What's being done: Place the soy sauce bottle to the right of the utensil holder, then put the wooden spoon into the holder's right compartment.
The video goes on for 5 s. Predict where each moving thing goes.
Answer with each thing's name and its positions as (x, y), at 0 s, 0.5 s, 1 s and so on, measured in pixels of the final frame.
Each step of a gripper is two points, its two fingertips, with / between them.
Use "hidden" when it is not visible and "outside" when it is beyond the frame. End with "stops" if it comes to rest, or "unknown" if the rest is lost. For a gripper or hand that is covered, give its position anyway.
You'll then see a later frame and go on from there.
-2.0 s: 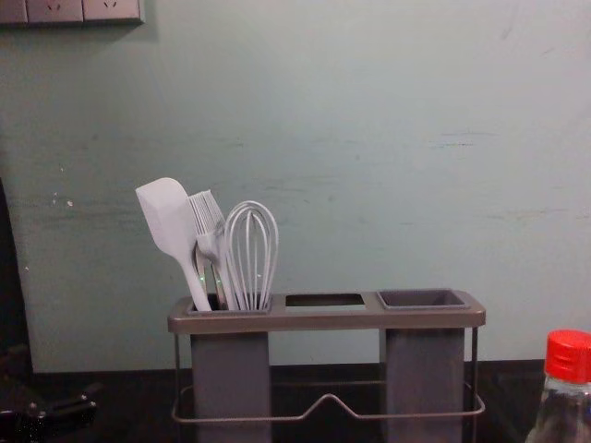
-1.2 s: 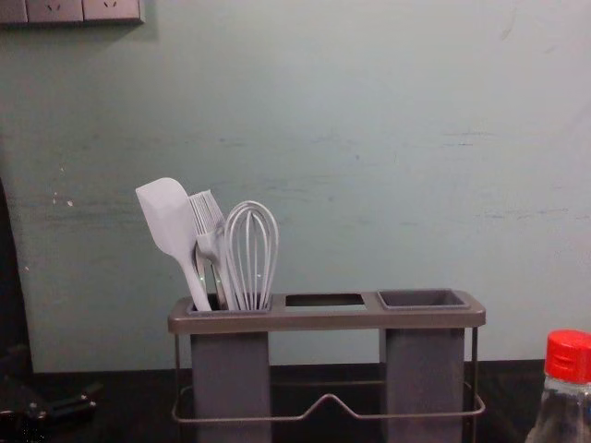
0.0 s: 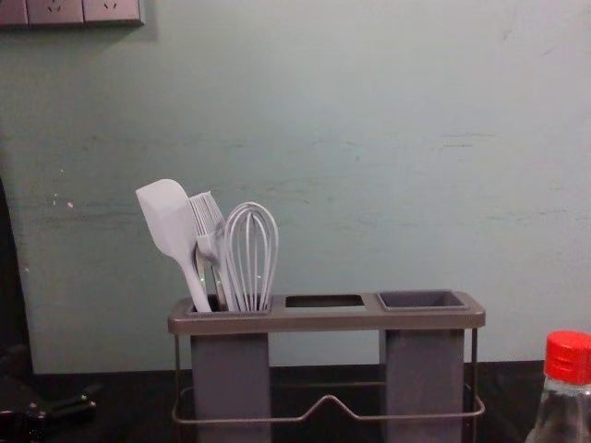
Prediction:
soy sauce bottle with red cap: (565, 399) (565, 399) (565, 399) (565, 399) (565, 399) (565, 399) (566, 399) (568, 395) (570, 392) (574, 388) (583, 382)
right gripper: outside outside outside (580, 389)/(589, 351) (542, 377)/(587, 335) (526, 373)/(572, 336) (532, 365)/(561, 342) (537, 358)/(565, 336) (542, 350)/(569, 330) (552, 339)/(575, 321) (578, 316)/(588, 299)

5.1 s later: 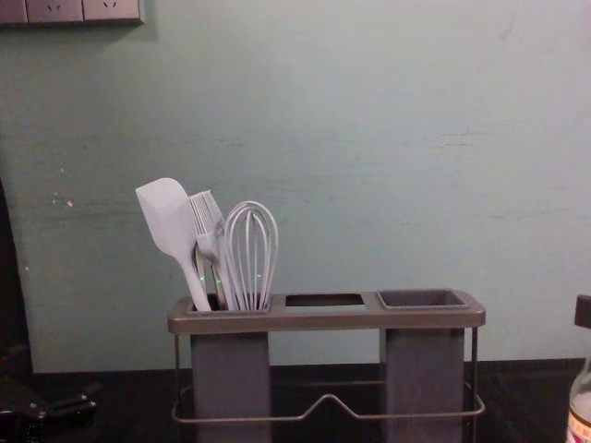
soy sauce bottle with red cap: (585, 380) (582, 370) (579, 372) (571, 369) (562, 365) (554, 362) (534, 365) (522, 369) (516, 372) stops
right gripper: (583, 311)/(589, 294) (569, 300)/(589, 285) (563, 305)/(589, 289) (552, 299)/(580, 285) (540, 294)/(568, 280) (528, 289)/(557, 276) (508, 293)/(537, 280) (496, 299)/(527, 285) (492, 290)/(526, 276) (500, 263)/(545, 245) (516, 245)/(566, 222)

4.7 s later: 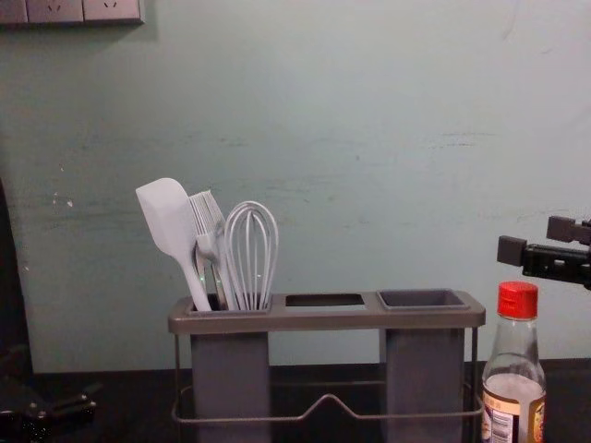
right gripper: (506, 250)/(556, 229) (522, 242)/(572, 217) (529, 270)/(580, 239) (536, 341)/(588, 305) (539, 381)/(589, 344) (538, 387)/(589, 349) (543, 417)/(589, 385) outside outside outside outside

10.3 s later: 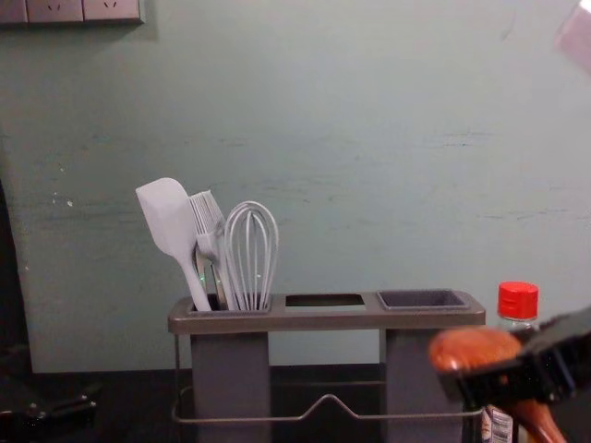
wooden spoon: (510, 392) (512, 364) (512, 360) (518, 314) (536, 191) (529, 132) (490, 113) (444, 122) (416, 142) (413, 165) (412, 194)
right gripper: (448, 386)/(519, 340) (443, 343)/(515, 300) (442, 336)/(514, 295) (444, 268)/(522, 233) (475, 94)/(566, 74) (481, 25)/(570, 12) (448, 15)/(534, 0) (406, 43)/(485, 24) (380, 74)/(452, 54) (377, 99)/(447, 79) (376, 129)/(445, 108)

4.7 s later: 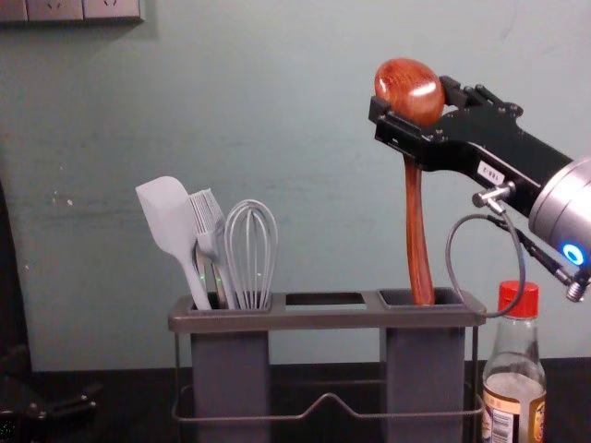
wooden spoon: (414, 174) (411, 207) (418, 238) (430, 264) (442, 290) (448, 306) stops
right gripper: (378, 109)/(447, 89) (375, 142)/(443, 121) (385, 174)/(455, 153) (390, 164)/(466, 144) (396, 155)/(477, 134) (431, 154)/(518, 132) (494, 163)/(588, 138) outside outside outside (576, 355)/(589, 346)

